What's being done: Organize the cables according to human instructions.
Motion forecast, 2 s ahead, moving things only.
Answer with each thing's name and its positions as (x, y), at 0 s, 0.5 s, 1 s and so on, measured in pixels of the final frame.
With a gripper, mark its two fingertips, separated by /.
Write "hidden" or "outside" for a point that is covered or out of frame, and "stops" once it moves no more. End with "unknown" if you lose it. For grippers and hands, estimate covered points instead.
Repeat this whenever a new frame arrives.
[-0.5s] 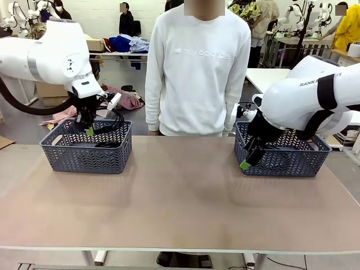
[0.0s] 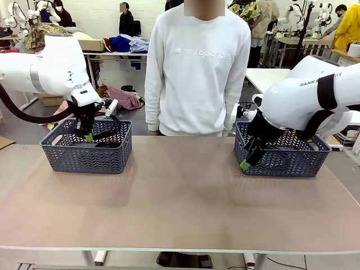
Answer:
coiled black cable: (104, 127) (102, 137) (101, 145) stops
robot's left gripper: (90, 139)/(91, 137) (91, 142)/(93, 138) (89, 140)/(94, 130) (91, 136)/(96, 122) (90, 135)/(96, 121)

